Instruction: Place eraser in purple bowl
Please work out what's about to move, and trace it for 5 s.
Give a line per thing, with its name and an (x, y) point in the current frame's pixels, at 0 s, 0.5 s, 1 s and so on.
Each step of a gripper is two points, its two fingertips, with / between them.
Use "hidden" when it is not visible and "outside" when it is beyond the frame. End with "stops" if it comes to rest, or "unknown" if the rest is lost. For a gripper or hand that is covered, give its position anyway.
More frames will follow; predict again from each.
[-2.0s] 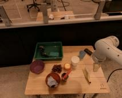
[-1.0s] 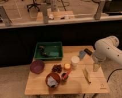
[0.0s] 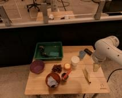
robot's right gripper: (94, 72)/(90, 58) (93, 68)/(90, 56) (90, 62)/(89, 51) (88, 58)/(88, 47) (88, 58)/(89, 48) (88, 57)/(89, 47) (89, 58)/(90, 48) (91, 58)/(93, 49) (91, 58)/(93, 50) (90, 59)/(92, 51) (90, 57)/(90, 54)

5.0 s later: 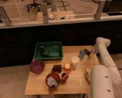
black eraser: (87, 52) (87, 49) (84, 43) (78, 43) (72, 43) (68, 43) (62, 44) (51, 49) (50, 53) (48, 54) (45, 57)
robot's right gripper: (90, 57)/(90, 54) (90, 52)/(91, 51) (88, 46)/(88, 45) (78, 45)/(78, 44) (72, 45)/(71, 44) (72, 45)/(71, 44) (66, 46)/(66, 44) (56, 49)/(55, 47) (53, 52)/(52, 51) (53, 53)/(51, 51) (45, 55)/(43, 54)

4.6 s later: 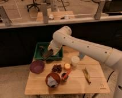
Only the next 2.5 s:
black eraser: (48, 55) (44, 57) (40, 60) (39, 62) (38, 64) (38, 66)
robot's right gripper: (52, 53)/(50, 52) (44, 56)/(42, 54) (41, 58)/(39, 58) (42, 60)/(36, 58) (45, 62)/(33, 59) (45, 63)/(33, 60)

